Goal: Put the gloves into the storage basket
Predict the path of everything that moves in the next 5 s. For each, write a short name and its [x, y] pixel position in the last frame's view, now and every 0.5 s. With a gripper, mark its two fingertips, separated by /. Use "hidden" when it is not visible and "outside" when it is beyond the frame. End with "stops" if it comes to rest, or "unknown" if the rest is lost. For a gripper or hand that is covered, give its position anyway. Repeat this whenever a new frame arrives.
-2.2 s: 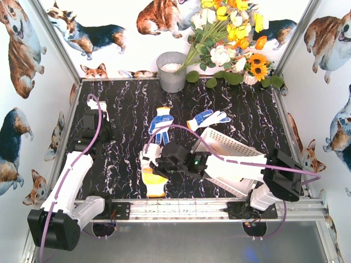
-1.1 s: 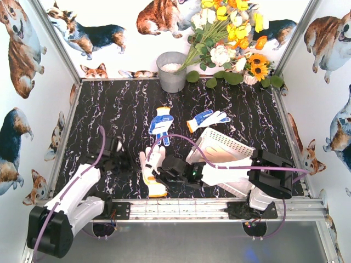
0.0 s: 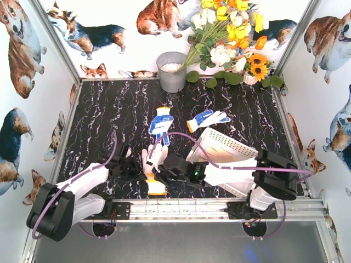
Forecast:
left gripper: [146, 179]/[145, 176] [146, 179]/[145, 176] [146, 179]/[145, 176] [145, 179]/[144, 175] [145, 179]/[144, 175] [145, 180]/[144, 175] [151, 183]/[149, 177] [160, 186]/[157, 180] [162, 192]/[158, 186] [158, 180]/[154, 173] [154, 167]/[150, 161]
right gripper: [155, 179]/[156, 175] [154, 180]/[155, 176] [153, 184]/[154, 178] [153, 187]/[153, 180] [155, 190]/[152, 182] [159, 193]/[151, 184] [165, 190]/[159, 181] [171, 184]/[169, 176] [167, 182]/[165, 174] [162, 176]/[160, 167] [157, 170]/[154, 159]

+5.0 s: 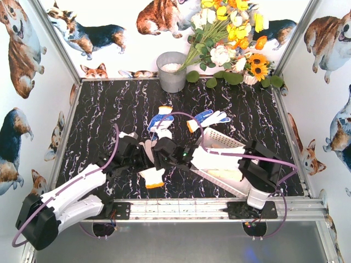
left gripper: [154, 167]/[150, 161] [152, 171]/[148, 164] [150, 175]/[146, 169] [150, 175]/[147, 169] [148, 175]/[146, 169] [150, 175]/[151, 168] [159, 182]/[165, 168] [165, 189]/[173, 173] [171, 195]/[176, 179] [179, 204]/[181, 187] [175, 193]/[177, 180]
right gripper: [157, 170]/[154, 159] [158, 177]/[157, 168] [158, 185]/[160, 177] [158, 186]/[159, 179] [164, 183]/[164, 174] [168, 178]/[168, 167] [170, 172]/[171, 160] [175, 169]/[174, 156] [178, 165]/[176, 153] [177, 163]/[174, 150] [177, 158]/[174, 147]

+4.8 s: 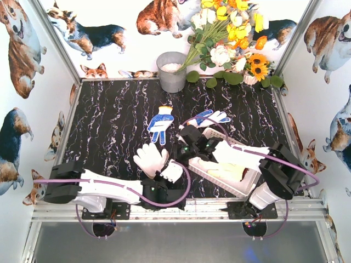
white and yellow glove: [152, 163] [155, 155] [161, 144] [167, 131] [169, 132] [169, 133] [169, 137] [177, 145] [177, 156] [174, 159] [168, 150]
left gripper: [184, 210]/[185, 192] [163, 168]/[165, 162] [167, 141]/[167, 137] [167, 124]/[166, 121] [168, 121]/[168, 118] [167, 121]/[167, 118] [168, 112]/[167, 109] [165, 133]/[164, 130] [172, 149]/[172, 147] [175, 152]/[175, 150] [172, 146]/[171, 144]
right gripper: [175, 162]/[173, 148] [179, 153]/[175, 146] [185, 148]/[182, 143] [181, 154]/[177, 142] [174, 150]/[167, 136] [177, 144]/[169, 134] [174, 139]/[168, 132] [175, 143]/[177, 140] [177, 155]/[179, 152] [176, 158]/[177, 155] [176, 154]/[183, 138]

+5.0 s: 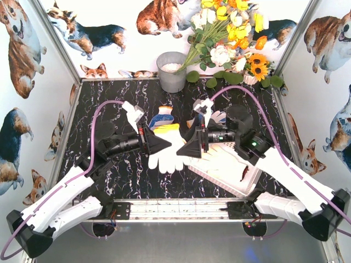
white and yellow glove: [168, 150] [160, 145] [162, 144] [164, 149] [167, 154] [169, 152] [177, 143] [188, 142] [197, 149] [202, 153] [204, 154]
left gripper: [172, 145]/[171, 143] [166, 142]/[165, 140] [167, 141]/[166, 138] [169, 156]/[167, 153] [167, 167]/[165, 163] [171, 167]/[159, 158] [164, 158]/[153, 136] [147, 147]/[147, 125] [138, 137]/[136, 117] [133, 134]/[131, 114] [132, 134]/[131, 115]
right gripper: [176, 153]/[183, 136] [179, 129]/[189, 122] [169, 124]/[183, 129] [162, 129]/[182, 138] [169, 135]/[181, 140] [176, 135]/[180, 138] [180, 129]/[184, 131] [192, 133]/[196, 136] [205, 142]/[208, 145] [212, 150]/[215, 152] [217, 155]/[220, 157]

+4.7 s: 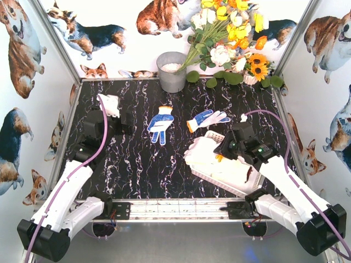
white and yellow glove: [203, 153] [205, 155] [212, 160] [215, 162] [217, 163] [220, 164] [223, 165] stops
right gripper: [213, 152]/[217, 154] [220, 158]/[223, 159] [225, 162]/[229, 164] [227, 159]/[231, 161] [229, 157]/[233, 158] [233, 156]/[237, 157] [237, 156]/[241, 157] [238, 155]/[241, 156] [234, 154]/[238, 155] [231, 153]/[235, 154] [236, 156]/[240, 157]

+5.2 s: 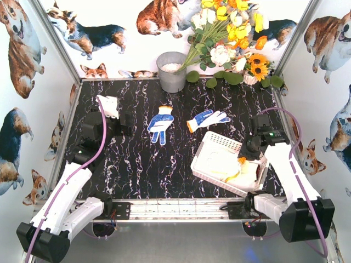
white and yellow glove: [224, 166] [226, 167] [229, 167] [234, 167] stops
left gripper: [132, 135]/[130, 116] [132, 135]/[131, 116] [132, 135]/[131, 116] [132, 135]/[131, 116] [132, 135]/[131, 116] [139, 135]/[136, 117] [164, 130]/[153, 126] [168, 129]/[156, 126] [169, 130]/[158, 126] [168, 146]/[157, 138] [163, 142]/[154, 135]
right gripper: [239, 157]/[242, 158] [240, 159]/[244, 160] [241, 160]/[252, 162] [242, 148]/[260, 157] [240, 156]/[260, 168] [240, 157]/[258, 171] [221, 148]/[233, 153] [219, 148]/[231, 152] stops

